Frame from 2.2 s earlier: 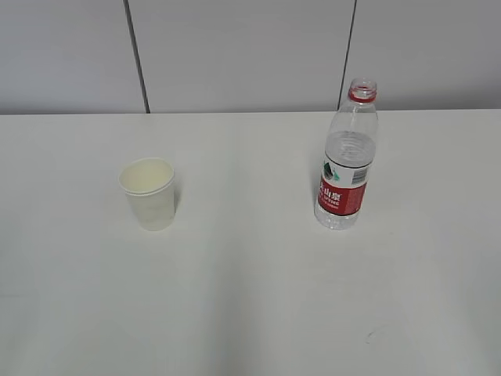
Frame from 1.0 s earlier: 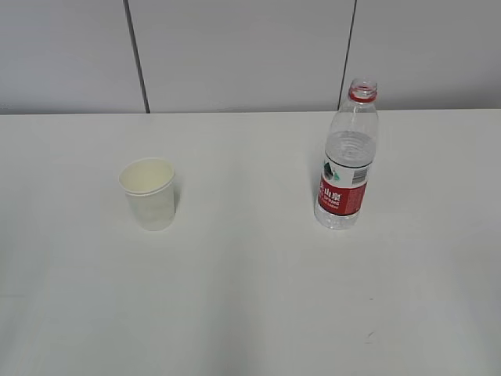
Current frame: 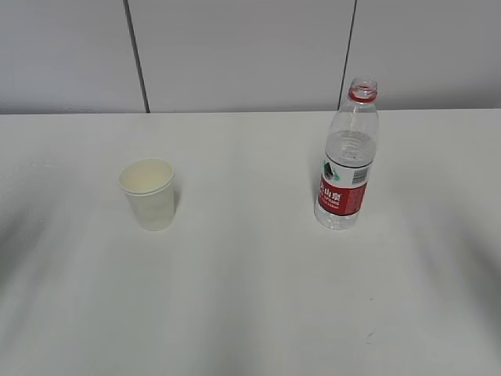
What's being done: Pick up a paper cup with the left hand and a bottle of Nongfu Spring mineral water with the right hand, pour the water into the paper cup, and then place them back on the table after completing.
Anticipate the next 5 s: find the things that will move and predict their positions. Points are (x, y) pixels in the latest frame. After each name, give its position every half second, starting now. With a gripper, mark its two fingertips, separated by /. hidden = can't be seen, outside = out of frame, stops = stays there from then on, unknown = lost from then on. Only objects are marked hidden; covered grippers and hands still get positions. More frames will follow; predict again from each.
robot's left gripper: outside (12, 180)/(32, 183) (49, 183)/(70, 188) (81, 241)/(117, 252) (109, 210)/(142, 223) (145, 198)/(174, 211) (150, 191)/(179, 202) (154, 192)/(174, 200) (160, 194)/(179, 203) (163, 196)/(182, 205) (164, 196)/(183, 205)
robot's right gripper: outside outside outside outside outside outside outside outside outside (462, 161)/outside (401, 162)/(450, 152)

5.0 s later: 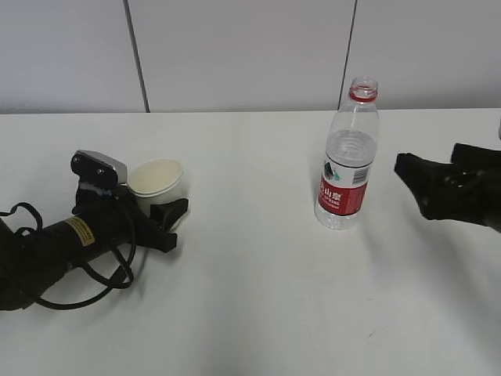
white paper cup: (158, 194) (158, 194) (160, 196) (160, 197) (161, 197) (169, 203) (179, 210) (193, 217) (208, 217) (222, 203) (244, 195)
clear water bottle with red label: (347, 158) (347, 158) (347, 158) (347, 156) (347, 154) (346, 154) (345, 154) (344, 155) (346, 155) (348, 149) (341, 137)
robot's left gripper: (164, 196)/(183, 205) (164, 196)/(183, 205) (167, 197)/(185, 207) (167, 197)/(186, 207) (168, 198)/(186, 208) (173, 201)/(191, 212) (186, 211)/(202, 223) (201, 216)/(216, 229) (220, 214)/(235, 230) (227, 196)/(242, 210) (259, 192)/(274, 209)
robot's right gripper: (401, 162)/(450, 152) (359, 175)/(399, 168) (340, 166)/(376, 158) (325, 168)/(359, 159) (321, 163)/(351, 153) (324, 162)/(347, 154) (322, 164)/(345, 155) (320, 165)/(343, 155) (323, 166)/(346, 154) (328, 162)/(351, 147) (321, 147)/(341, 127)

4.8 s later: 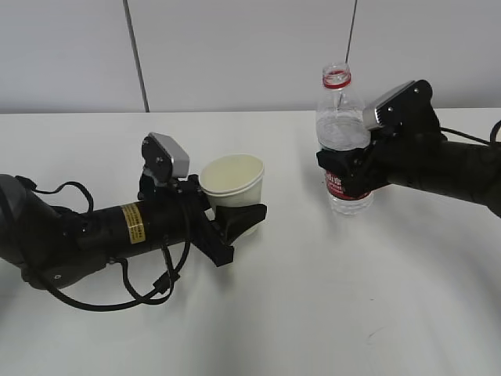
white paper cup: (233, 195) (255, 194) (260, 196) (264, 199) (269, 200) (275, 201) (279, 202) (278, 203) stops
clear water bottle with red label: (344, 143) (337, 132) (338, 130) (338, 129) (338, 127) (338, 124) (338, 122) (338, 121) (338, 119) (338, 115) (338, 115)
robot's left gripper: (246, 195)/(261, 210) (268, 194)/(283, 210) (270, 195)/(286, 212) (276, 198)/(292, 215) (281, 194)/(297, 211) (281, 192)/(298, 209) (289, 200)/(305, 218) (288, 201)/(305, 219) (286, 205)/(303, 223) stops
robot's right gripper: (323, 155)/(344, 138) (322, 149)/(339, 124) (324, 151)/(337, 121) (324, 143)/(336, 111) (326, 143)/(334, 110) (326, 141)/(332, 107) (326, 136)/(331, 102) (330, 132)/(333, 98) (329, 129)/(331, 95) (332, 125)/(334, 91) (333, 124)/(333, 91)

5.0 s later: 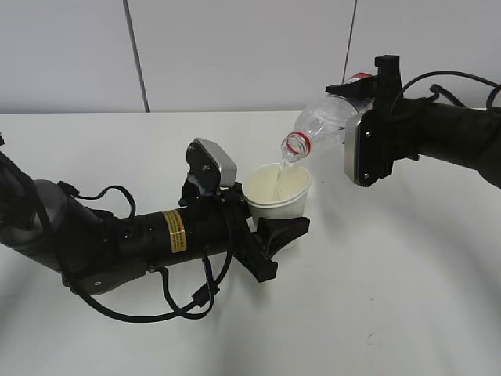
white paper cup: (277, 206) (277, 207) (276, 207) (276, 207) (276, 208) (276, 208) (276, 208) (276, 208) (275, 206) (270, 203) (260, 198)
clear water bottle with red label: (338, 115) (338, 115) (339, 114) (339, 113) (339, 113) (339, 112) (338, 112) (338, 113) (339, 110) (341, 107) (344, 105)
robot's right gripper: (333, 124)/(333, 91) (334, 124)/(334, 91) (335, 122)/(335, 89) (335, 121)/(335, 88) (335, 121)/(335, 88) (335, 121)/(335, 88) (335, 121)/(335, 88) (335, 121)/(336, 88) (332, 124)/(338, 91) (326, 122)/(344, 93) (324, 115)/(347, 100)

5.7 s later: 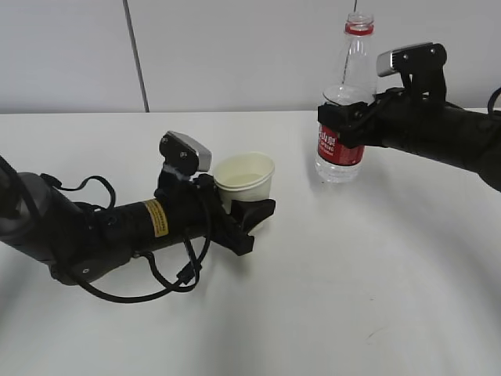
white paper cup: (245, 191) (189, 168) (172, 169) (156, 170) stops
clear water bottle with red label: (348, 102) (348, 102) (348, 103) (348, 104) (348, 104) (348, 104) (348, 104) (343, 115) (337, 127) (334, 130) (334, 131)
robot's left gripper: (252, 193)/(270, 206) (195, 170)/(212, 178) (162, 161)/(180, 169) (158, 174)/(177, 181) (160, 172)/(178, 179) (156, 173)/(182, 182) (143, 178)/(171, 188) (112, 185)/(144, 193) (107, 182)/(140, 190) stops
robot's right gripper: (324, 113)/(348, 105) (324, 113)/(348, 105) (325, 115)/(348, 107) (325, 114)/(349, 107) (325, 114)/(349, 107) (325, 114)/(349, 107) (325, 114)/(349, 107) (320, 127)/(342, 120) (315, 138)/(337, 132) (313, 139)/(334, 132) (310, 143)/(338, 133)

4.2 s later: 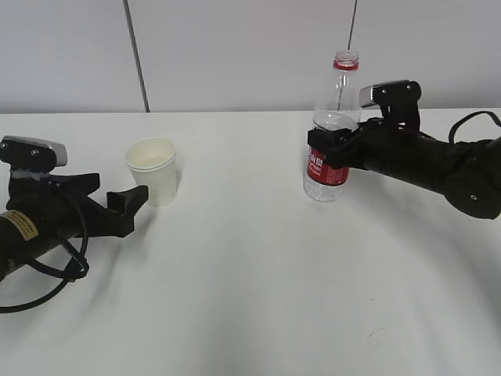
robot's left gripper: (107, 183)/(140, 191) (107, 183)/(140, 191) (107, 183)/(140, 191) (106, 176)/(139, 185) (106, 175)/(139, 183) (106, 171)/(139, 180) (105, 169)/(139, 179) (102, 177)/(135, 186) (76, 185)/(113, 191) (38, 213)/(77, 213) (12, 211)/(53, 211)
robot's right gripper: (313, 138)/(334, 132) (313, 139)/(335, 132) (309, 146)/(338, 136) (313, 152)/(343, 141) (325, 158)/(355, 146) (334, 168)/(364, 156) (345, 168)/(377, 159) (364, 157)/(400, 155) (396, 152)/(438, 154) (417, 163)/(462, 166) (419, 193)/(467, 191)

